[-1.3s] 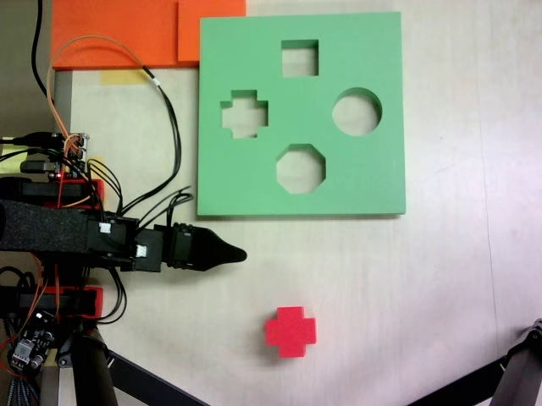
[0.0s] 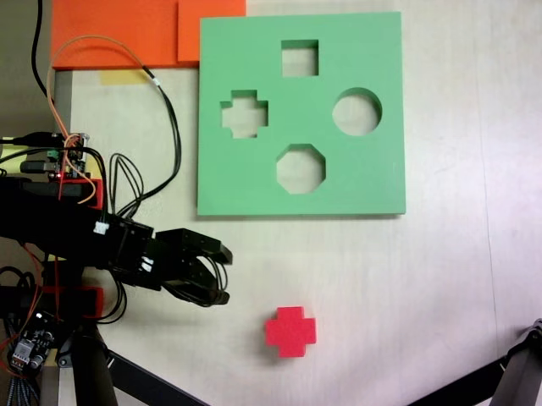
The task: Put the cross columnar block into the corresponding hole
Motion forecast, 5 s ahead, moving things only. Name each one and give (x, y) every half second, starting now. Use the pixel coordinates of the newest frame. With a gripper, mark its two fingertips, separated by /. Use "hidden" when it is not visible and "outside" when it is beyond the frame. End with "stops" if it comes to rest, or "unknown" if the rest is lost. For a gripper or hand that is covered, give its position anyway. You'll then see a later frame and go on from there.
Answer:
red cross-shaped block: (290, 332) (290, 332) (290, 332) (291, 330) (289, 324) (270, 272) (236, 156) (237, 123) (239, 107) stops
gripper: (230, 295)/(232, 272) (268, 340)/(263, 283) (281, 354)/(271, 299) (293, 366)/(287, 312) (291, 360)/(287, 313) (265, 316)/(261, 270) (222, 183)/(219, 137) (219, 144)/(219, 100) (227, 126)/(226, 83) (231, 129)/(230, 88) (242, 128)/(228, 77)

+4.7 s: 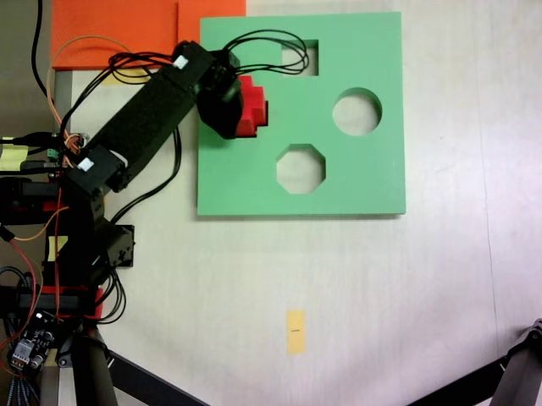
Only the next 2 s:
gripper: (235, 135)/(231, 89) (250, 117)/(216, 71) (299, 180)/(255, 186) (246, 231)/(209, 238) (249, 234)/(216, 239)

